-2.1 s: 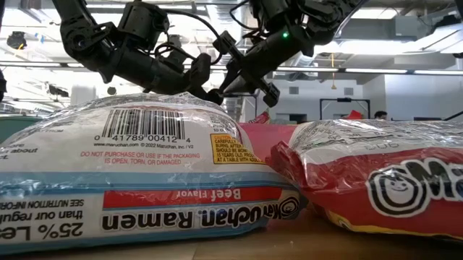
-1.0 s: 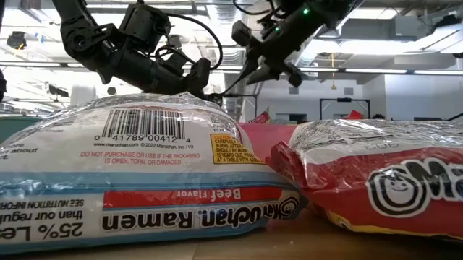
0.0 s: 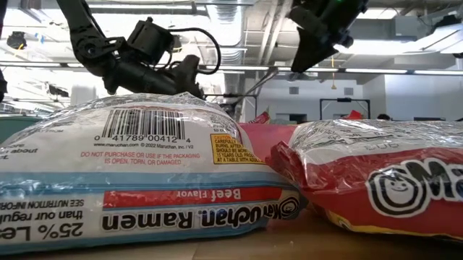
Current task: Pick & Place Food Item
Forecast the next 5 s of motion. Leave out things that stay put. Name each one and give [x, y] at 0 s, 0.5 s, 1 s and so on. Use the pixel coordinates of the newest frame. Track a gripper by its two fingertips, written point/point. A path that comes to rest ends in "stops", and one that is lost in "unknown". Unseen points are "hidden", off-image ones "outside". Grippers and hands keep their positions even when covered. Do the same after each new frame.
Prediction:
metal spoon: [248, 93] [250, 95] [249, 94] [241, 89] [234, 87] [236, 90] [236, 89] [236, 89] [236, 88] [235, 85] [234, 84]
robot's left gripper: [220, 118]/[220, 118] [214, 123]/[214, 122] [214, 123]/[214, 122] [215, 108]/[215, 107] [200, 113]/[200, 113] [199, 113]/[199, 113] [196, 117]/[196, 117] [196, 117]/[196, 117] [198, 113]/[198, 113] [202, 107]/[202, 107] [200, 109]/[200, 109]
robot's right gripper: [293, 71]/[298, 72] [306, 69]/[311, 70] [301, 66]/[306, 67] [273, 67]/[276, 69] [268, 63]/[270, 66] [270, 64]/[272, 68] [271, 67]/[273, 70] [273, 65]/[275, 69] [272, 61]/[274, 65] [268, 71]/[270, 74] [262, 70]/[264, 74]

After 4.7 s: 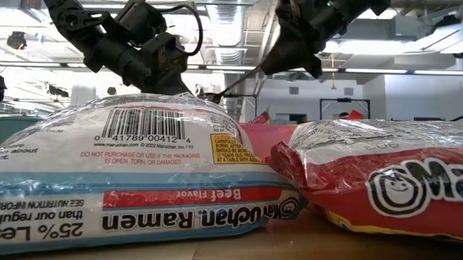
metal spoon: [234, 84] [234, 84] [233, 84] [233, 84] [237, 84] [252, 78] [261, 74] [265, 69] [265, 56] [247, 46] [227, 38]
robot's left gripper: [201, 109]/[201, 108] [200, 109]/[200, 109] [199, 110]/[200, 110] [199, 110]/[199, 110] [200, 111]/[200, 108] [200, 100]/[201, 94] [202, 92]/[204, 87] [205, 85]/[208, 80] [214, 54]/[216, 48] [214, 43]/[215, 35] [215, 41]/[215, 33]
robot's right gripper: [263, 70]/[265, 74] [261, 69]/[264, 73] [261, 68]/[263, 71] [259, 65]/[260, 66] [263, 68]/[263, 68] [284, 56]/[284, 56] [292, 50]/[292, 50] [290, 59]/[290, 59] [289, 49]/[289, 49] [274, 38]/[274, 38] [249, 40]/[249, 40]

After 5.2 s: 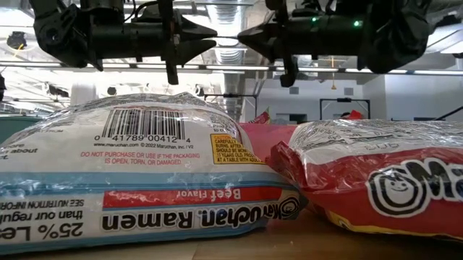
metal spoon: [218, 36] [216, 38] [215, 37] [215, 36] [215, 36] [215, 37] [215, 37] [214, 37] [212, 37] [200, 32] [182, 36]
robot's left gripper: [215, 40]/[215, 32] [215, 39]/[215, 31] [214, 39]/[214, 31] [213, 37]/[213, 34] [213, 37]/[213, 35] [213, 37]/[214, 36] [214, 37]/[214, 37] [214, 38]/[214, 38] [213, 36]/[213, 36] [205, 32]/[205, 32] [185, 38]/[185, 38]
robot's right gripper: [240, 39]/[240, 39] [235, 41]/[235, 41] [234, 40]/[234, 40] [233, 39]/[233, 39] [232, 40]/[233, 40] [231, 39]/[232, 43] [230, 41]/[231, 47] [225, 40]/[227, 50] [222, 39]/[226, 54] [220, 38]/[224, 54] [219, 34]/[222, 50]

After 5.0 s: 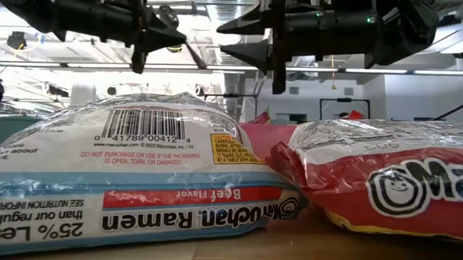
metal spoon: [182, 36] [164, 42] [146, 48] [128, 66] [112, 76] [101, 82] [94, 85] [87, 88] [79, 91] [70, 94] [68, 95]
robot's left gripper: [185, 38]/[185, 38] [164, 41]/[164, 41] [145, 56]/[145, 56] [133, 68]/[133, 68] [122, 78]/[122, 78] [114, 76]/[114, 76] [106, 90]/[106, 89] [108, 94]/[108, 94] [94, 81]/[94, 80] [83, 81]/[83, 81] [82, 85]/[82, 85]
robot's right gripper: [219, 34]/[222, 50] [230, 22]/[233, 38] [243, 25]/[245, 39] [219, 31]/[222, 45] [228, 53]/[231, 67] stops

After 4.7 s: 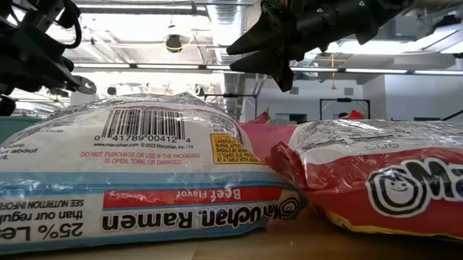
metal spoon: [67, 95] [70, 95] [73, 95] [74, 95] [74, 95] [74, 95] [75, 95] [77, 92] [97, 83] [105, 70] [107, 58]
robot's left gripper: [75, 85]/[76, 84] [83, 85]/[83, 85] [84, 85]/[84, 85] [84, 87]/[84, 86] [84, 87]/[84, 86] [84, 87]/[84, 86] [84, 87]/[84, 86] [87, 86]/[88, 86] [105, 78]/[105, 77] [108, 70]/[108, 70] [111, 60]/[111, 59]
robot's right gripper: [229, 54]/[231, 68] [231, 60]/[234, 74] [231, 43]/[230, 54] [291, 27]/[291, 28] [339, 21]/[339, 21] [347, 48]/[347, 48] [348, 59]/[348, 59] stops

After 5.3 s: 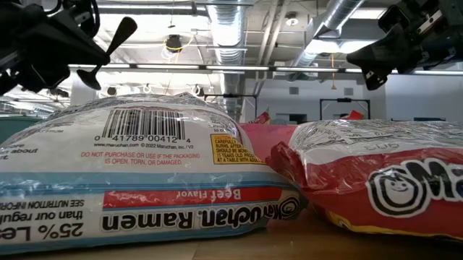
metal spoon: [106, 54] [103, 53] [96, 60] [89, 67] [82, 74] [82, 91] [81, 109] [80, 121] hidden hidden hidden
robot's left gripper: [107, 58]/[107, 58] [103, 56]/[103, 56] [103, 53]/[103, 53] [89, 63]/[89, 63] [83, 76]/[83, 76] [89, 93]/[89, 93] [84, 108]/[84, 108] [73, 122]/[73, 122] [75, 130]/[75, 130] stops

